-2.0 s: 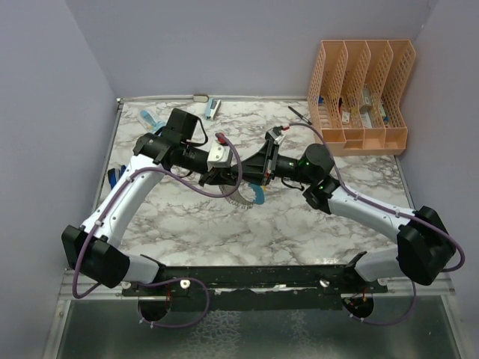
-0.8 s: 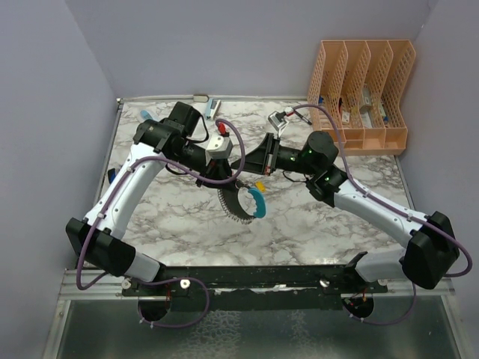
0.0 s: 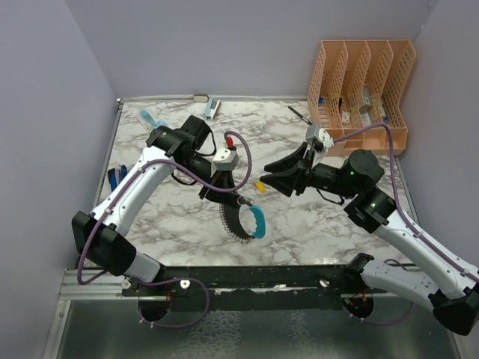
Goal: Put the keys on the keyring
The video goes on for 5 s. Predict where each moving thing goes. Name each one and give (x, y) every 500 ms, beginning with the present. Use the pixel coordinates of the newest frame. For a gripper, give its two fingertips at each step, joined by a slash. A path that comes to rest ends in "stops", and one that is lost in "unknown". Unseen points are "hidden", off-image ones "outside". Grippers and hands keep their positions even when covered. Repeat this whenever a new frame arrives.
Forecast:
large metal keyring with blue handle: (242, 220) (247, 231) (249, 246) (252, 248) (254, 245) (257, 242) (257, 242) (257, 243) (257, 243) (257, 241) (262, 236)
robot's left gripper: (241, 203)/(239, 206) (247, 213)/(245, 216) (252, 228)/(250, 231) (259, 230)/(257, 233) (261, 227)/(259, 229) (262, 226)/(260, 229) (262, 228)/(260, 230) (262, 228)/(260, 230) (262, 229)/(260, 232) (263, 227)/(261, 230) (267, 219)/(264, 224)
robot's right gripper: (261, 176)/(264, 167) (266, 195)/(269, 180) (267, 210)/(266, 194) (270, 225)/(268, 210) (266, 225)/(264, 210) (264, 223)/(262, 208) (264, 219)/(263, 214) (267, 223)/(265, 213) (265, 221)/(265, 219) (266, 220)/(266, 219) (269, 212)/(269, 211)

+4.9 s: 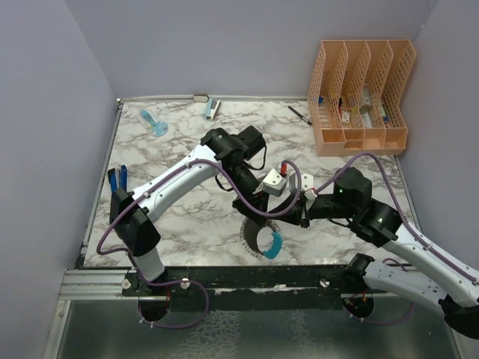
large metal keyring with blue handle: (260, 236) (266, 233) (261, 229) (266, 222) (266, 209) (270, 203) (271, 201) (268, 203) (268, 205) (271, 202) (273, 205)
robot's left gripper: (266, 221)/(263, 225) (268, 216)/(264, 222) (266, 209)/(261, 217) (268, 199)/(254, 224) (270, 187)/(262, 214) (273, 181)/(268, 201) (271, 188)/(269, 195) (274, 187)/(270, 200) (272, 182)/(267, 197) (275, 185)/(269, 201) (268, 176)/(263, 196)
robot's right gripper: (268, 214)/(268, 213) (268, 208)/(268, 208) (267, 202)/(267, 201) (269, 197)/(270, 196) (273, 192)/(274, 191) (272, 188)/(272, 187) (273, 184)/(273, 183) (274, 186)/(274, 185) (277, 183)/(277, 182) (276, 181)/(277, 180) (281, 185)/(282, 184)

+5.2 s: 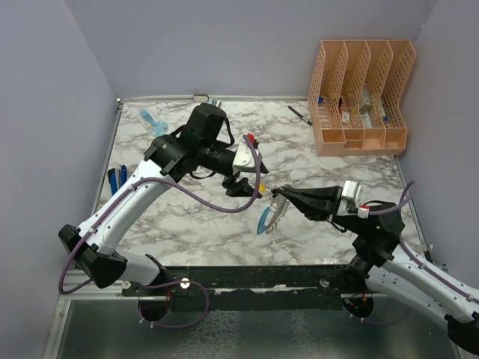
large metal keyring with blue handle: (273, 211) (267, 215) (269, 208) (267, 211) (265, 213) (264, 212) (260, 220) (259, 223) (259, 223) (260, 225) (264, 225)
robot's left gripper: (268, 173)/(262, 196) (272, 175)/(264, 199) (271, 187)/(267, 197) (271, 190)/(269, 194) (270, 193)/(269, 194) (265, 196)/(265, 196) (259, 207)/(259, 208) (258, 207)/(257, 208) (260, 207)/(260, 208) (261, 203)/(258, 209) (262, 194)/(257, 208)
robot's right gripper: (280, 189)/(280, 188) (271, 192)/(272, 191) (271, 190)/(271, 189) (269, 192)/(270, 191) (269, 192)/(270, 190) (272, 193)/(276, 180) (267, 198)/(269, 189) (263, 207)/(264, 198) (260, 208)/(261, 202) (261, 206)/(261, 205) (264, 205)/(264, 204)

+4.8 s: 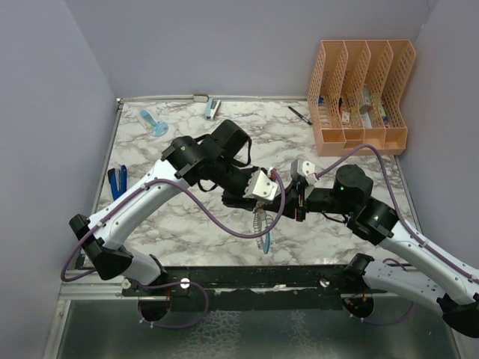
large metal keyring with blue handle: (262, 227) (266, 221) (264, 224) (270, 219) (276, 215) (277, 220) (278, 226) (275, 229) (274, 227) (271, 224) (263, 212)
robot's left gripper: (259, 196)/(253, 210) (265, 196)/(263, 201) (266, 203)/(265, 204) (267, 202)/(266, 204) (272, 191)/(269, 201) (275, 193)/(272, 202) (273, 199)/(273, 199) (272, 203)/(272, 204) (271, 204)/(271, 205) (268, 204)/(268, 205) (267, 205)/(267, 206)
robot's right gripper: (264, 206)/(264, 205) (264, 204)/(264, 203) (267, 202)/(267, 201) (271, 195)/(271, 194) (275, 189)/(275, 188) (273, 191)/(273, 190) (272, 193)/(273, 192) (275, 198)/(275, 197) (275, 199)/(275, 198) (273, 202)/(274, 201) (270, 206)/(270, 205)

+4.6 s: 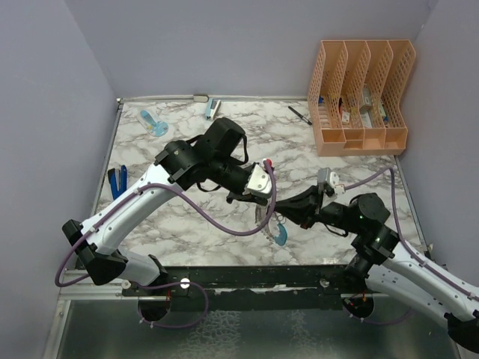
large metal keyring with blue handle: (271, 222) (261, 210) (252, 197) (233, 184) (211, 181) (211, 186) (211, 191) (212, 195) stops
robot's left gripper: (268, 204)/(267, 205) (267, 206)/(267, 206) (256, 167)/(256, 170) (220, 127)/(224, 135) (208, 123)/(213, 130) (206, 124)/(212, 132) (178, 123)/(202, 141) (169, 128)/(194, 141) stops
robot's right gripper: (271, 204)/(272, 203) (270, 206)/(271, 205) (261, 188)/(261, 187) (228, 157)/(229, 156) (207, 160)/(207, 160) (227, 174)/(244, 163) (245, 167)/(266, 153) (260, 174)/(283, 162) (272, 166)/(297, 158) stops

